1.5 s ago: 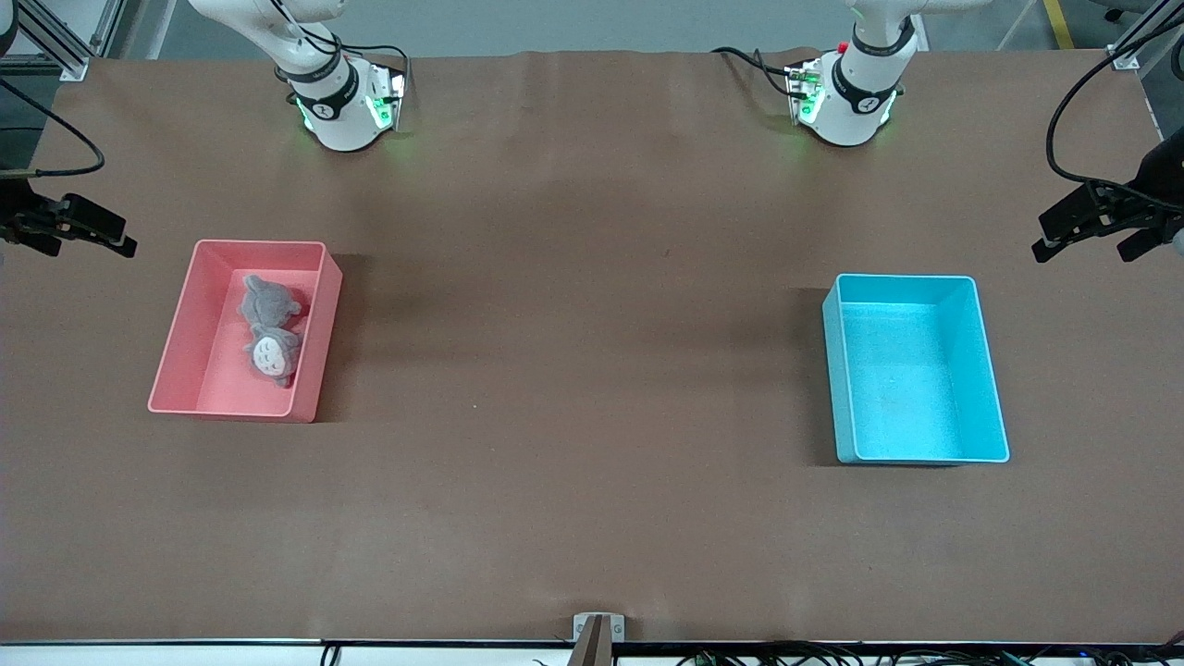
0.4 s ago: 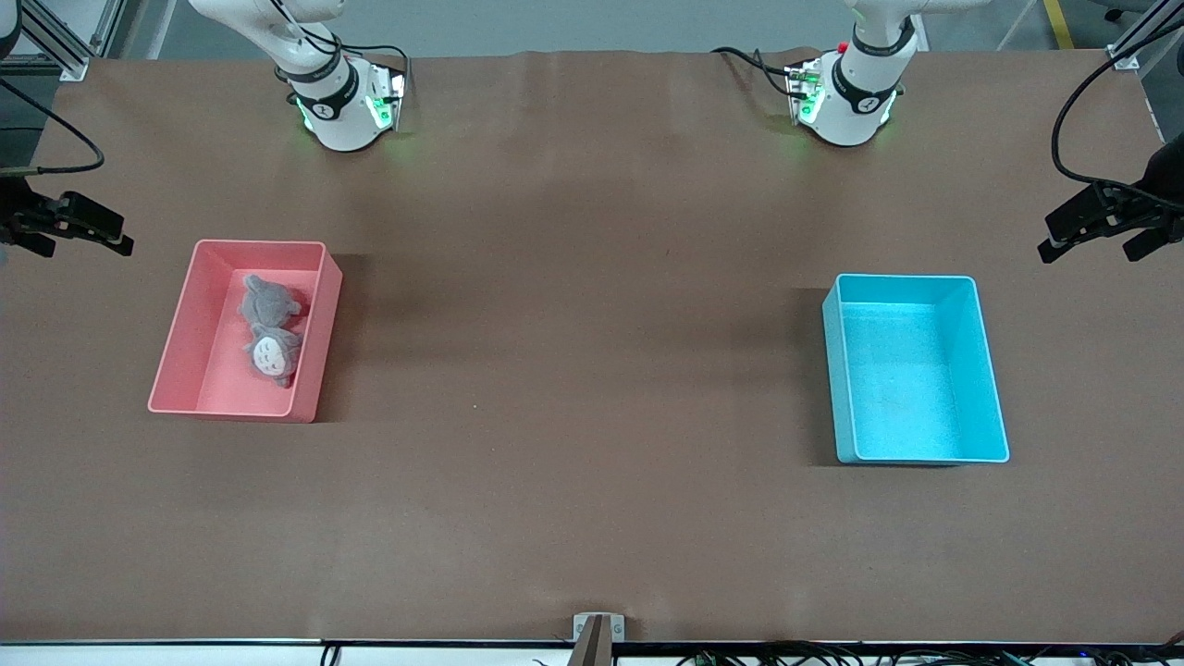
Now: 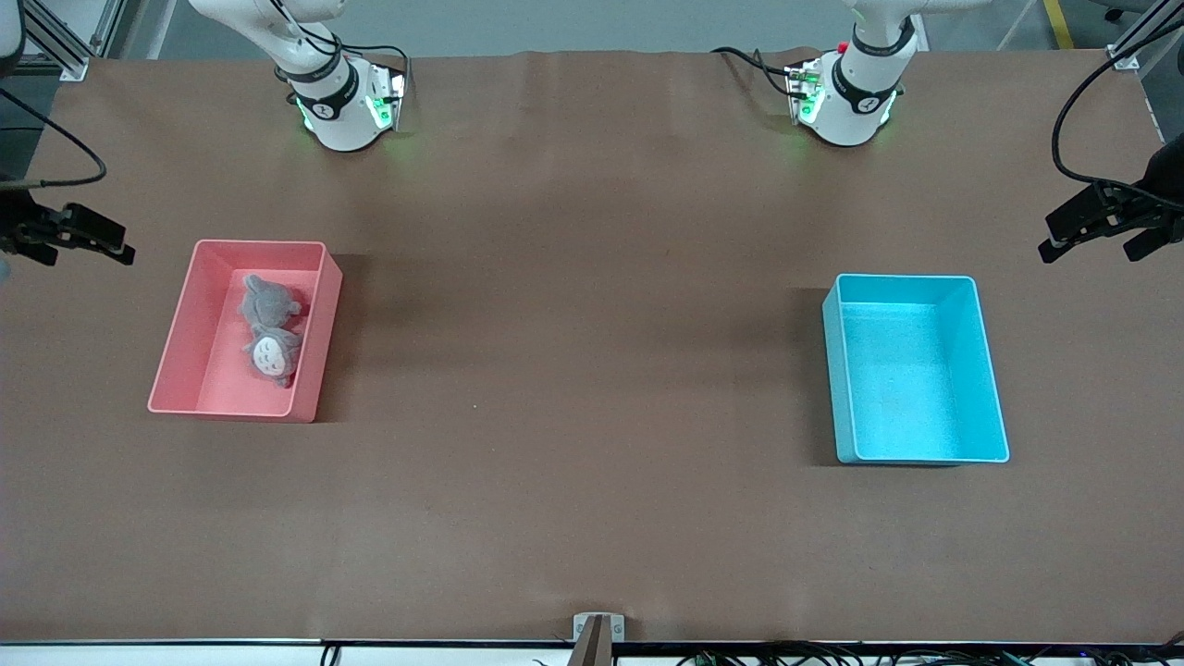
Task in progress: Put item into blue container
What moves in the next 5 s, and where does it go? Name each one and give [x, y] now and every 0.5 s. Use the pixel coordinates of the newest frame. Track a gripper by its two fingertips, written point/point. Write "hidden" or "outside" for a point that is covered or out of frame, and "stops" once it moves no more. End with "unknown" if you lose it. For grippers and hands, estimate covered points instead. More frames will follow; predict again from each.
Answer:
robot's right gripper: [59, 260]/[131, 259] [87, 325]/[151, 328] [144, 359]/[198, 363] [199, 359]/[247, 365] [224, 357]/[270, 363] [236, 350]/[280, 357] [241, 344]/[285, 351] [251, 346]/[281, 350] [264, 348]/[276, 350] [265, 349]/[273, 350] [241, 351]/[250, 353]

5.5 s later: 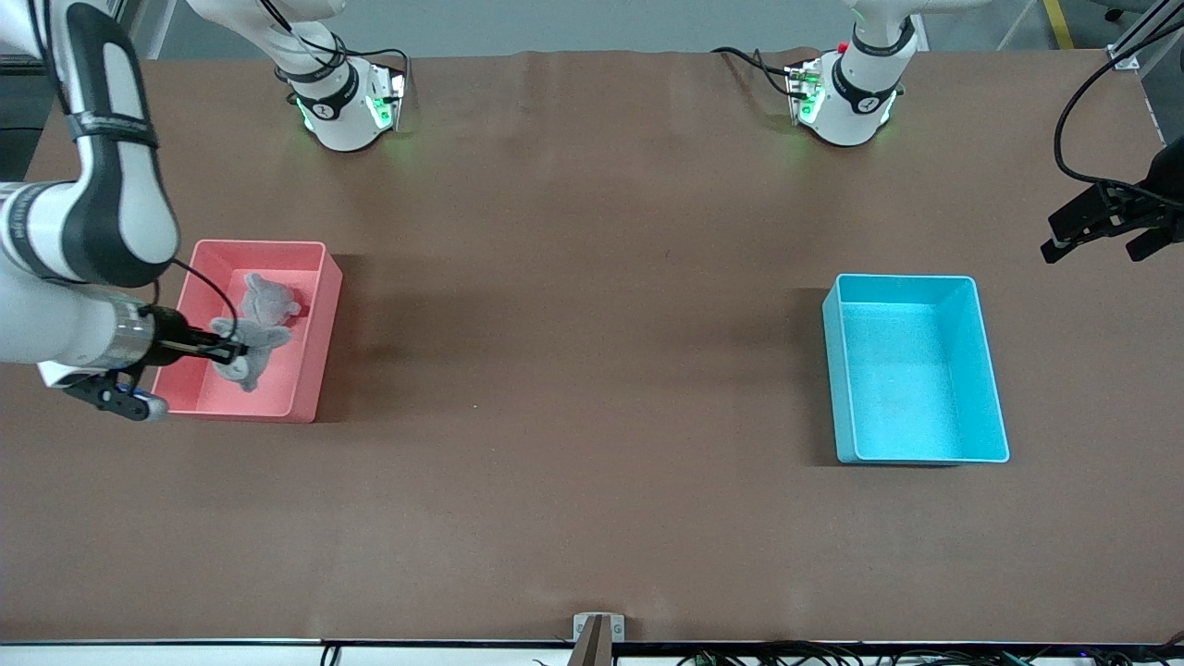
gray plush with white belly: [248, 352] [400, 355] [513, 359] [575, 364] [595, 370] stops
robot's left gripper: [1047, 257]/[1127, 255] [1050, 258]/[1129, 255] [1034, 258]/[1111, 256] [869, 292]/[937, 291] [775, 324]/[837, 322] [743, 341]/[802, 338] [686, 361]/[741, 352] [608, 368]/[659, 356] [574, 371]/[620, 360] [566, 383]/[611, 370] [571, 385]/[614, 372]
robot's right gripper: [235, 345]/[245, 348] [387, 345]/[396, 351] [509, 346]/[515, 353] [572, 352]/[577, 359] [599, 356]/[604, 366] [549, 351]/[581, 386] [411, 364]/[456, 396] [310, 364]/[361, 386] [222, 351]/[275, 362] [201, 331]/[250, 336] [217, 307]/[261, 312]

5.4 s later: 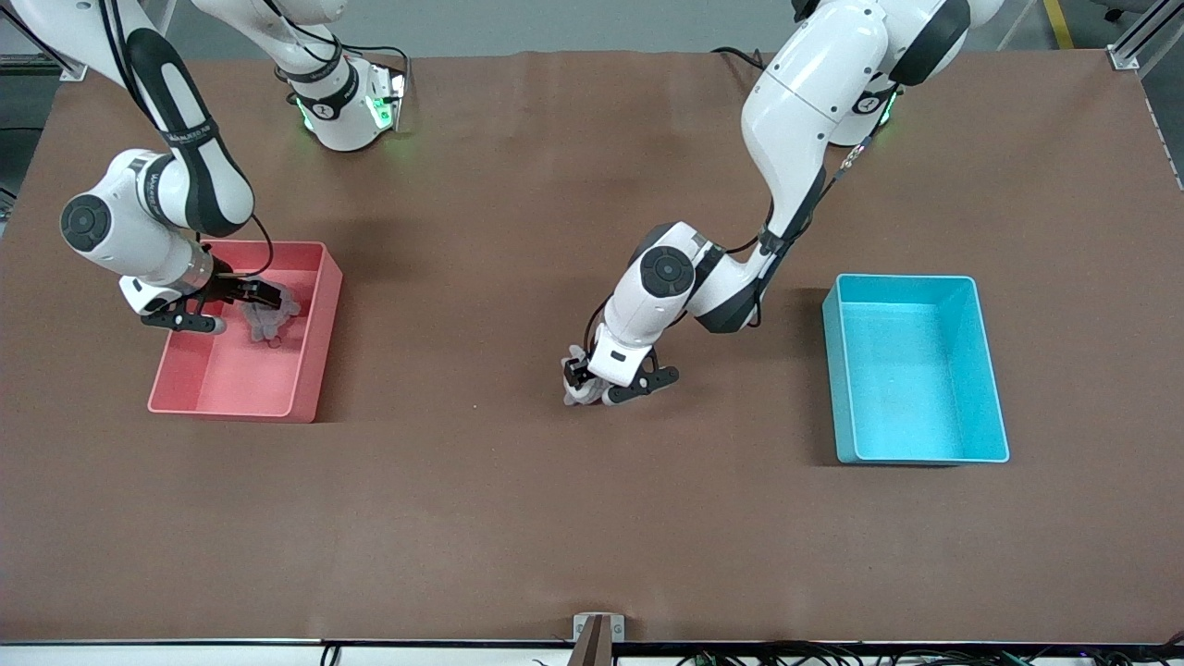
gray plush with white belly: [588, 376] [600, 379] [639, 377] [764, 362] [860, 352] [913, 349] [908, 355] [907, 358] stops
gray elephant plush: [268, 309] [268, 309] [268, 309] [262, 309] [238, 306] [273, 304] [405, 310] [534, 326] [583, 344] [589, 351] [590, 352]
robot's left gripper: [575, 386]/[605, 375] [579, 387]/[593, 382] [629, 389]/[644, 383] [776, 363]/[793, 361] [903, 353]/[921, 354] [909, 355]/[926, 356] [901, 359]/[920, 361] [893, 361]/[927, 364] [908, 349]/[964, 354] [874, 339]/[934, 346] [786, 343]/[845, 342]
robot's right gripper: [232, 299]/[275, 303] [233, 298]/[276, 303] [247, 300]/[270, 303] [258, 302]/[263, 303] [249, 301]/[254, 302] [235, 297]/[240, 298] [399, 305]/[404, 308] [545, 316]/[549, 319] [584, 335]/[588, 339] [578, 335]/[598, 358] [494, 345]/[535, 379]

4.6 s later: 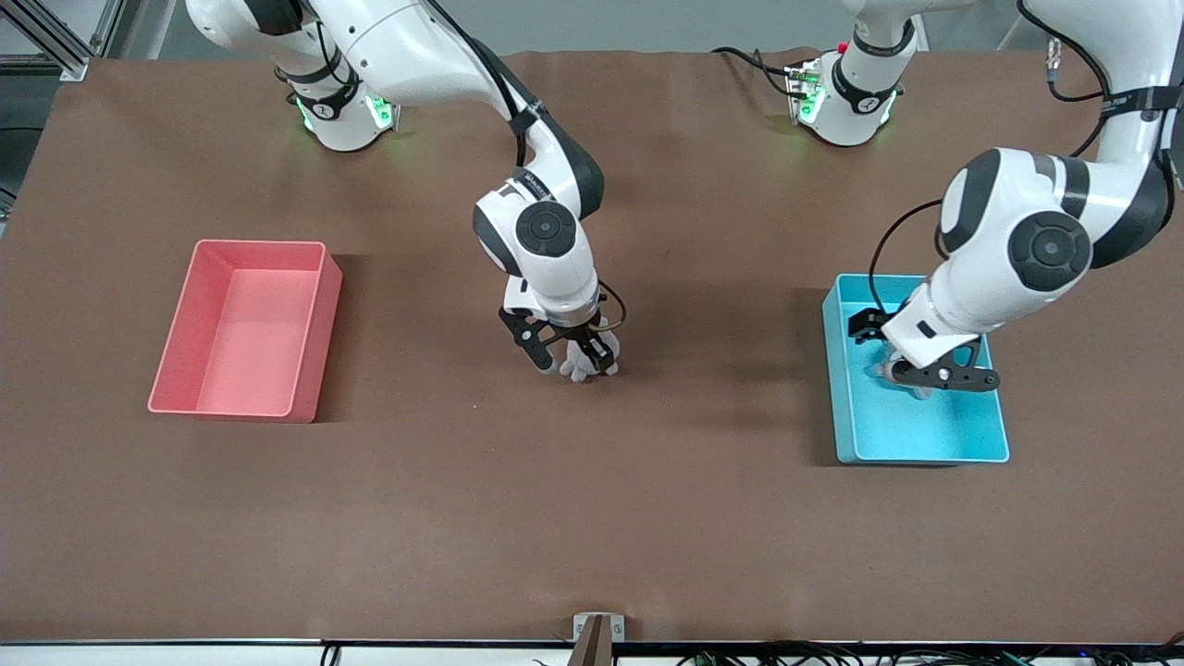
gray elephant plush: [590, 352] [590, 352] [590, 352] [590, 352] [590, 352] [589, 352] [584, 354] [580, 356] [593, 366] [681, 360] [815, 339]
robot's left gripper: [862, 340]/[922, 345] [772, 344]/[831, 342] [653, 349]/[707, 341] [587, 361]/[635, 348] [572, 355]/[617, 341] [576, 359]/[621, 345] [565, 364]/[609, 351] [562, 358]/[599, 347] [571, 361]/[586, 357] [662, 366]/[679, 361] [811, 340]/[830, 337]
robot's right gripper: [575, 335]/[598, 363] [467, 347]/[511, 380] [302, 355]/[358, 374] [177, 352]/[237, 358] [132, 350]/[196, 356] [98, 348]/[163, 357] [102, 337]/[166, 347] [88, 301]/[153, 311] [97, 274]/[161, 282] [75, 257]/[141, 266] [55, 241]/[125, 248]

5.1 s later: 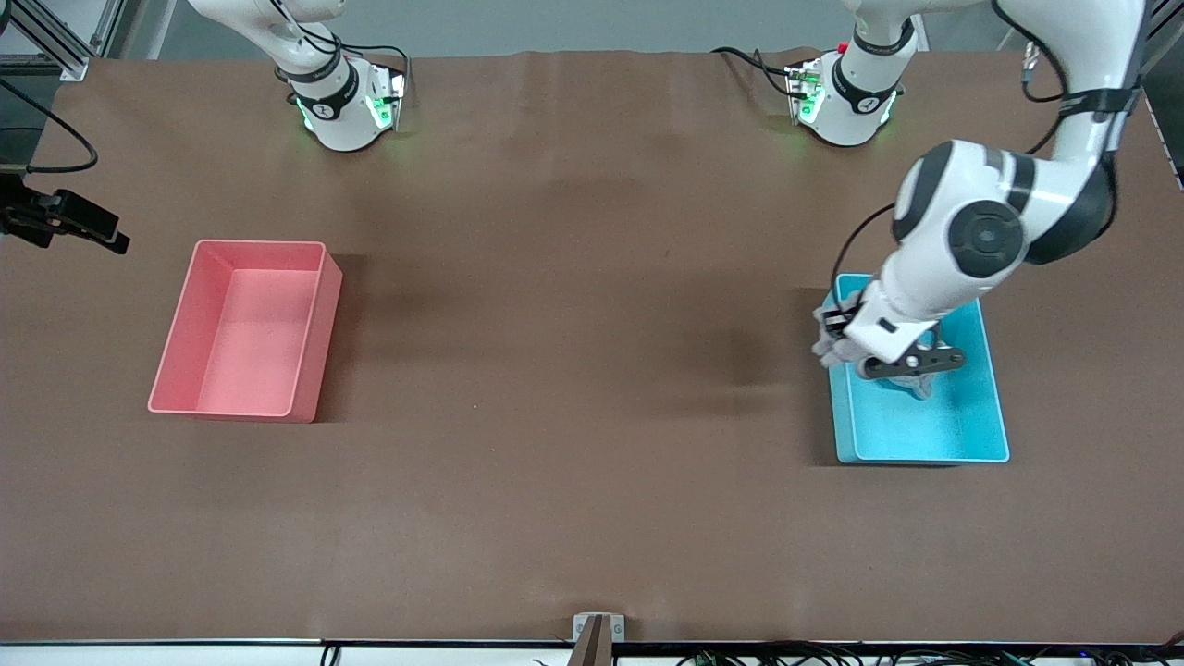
gray elephant plush: [842, 335] [912, 336] [882, 344] [875, 344] stops
robot's left gripper: [840, 336]/[860, 333] [910, 338]/[928, 338] [878, 343]/[897, 344] [870, 346]/[915, 346] [909, 335]/[965, 337] [976, 295]/[1045, 295] [1027, 258]/[1106, 257] [1036, 257]/[1116, 256] [1035, 258]/[1115, 257] [1018, 257]/[1099, 258] [1017, 258]/[1099, 258]
robot's right gripper: [52, 241]/[124, 247] [57, 240]/[131, 244] [51, 242]/[125, 245] [44, 243]/[120, 246] [41, 242]/[116, 245] [22, 240]/[97, 243] [22, 240]/[97, 244] [22, 240]/[98, 243] [37, 242]/[110, 243] [61, 241]/[133, 241] [68, 234]/[139, 235]

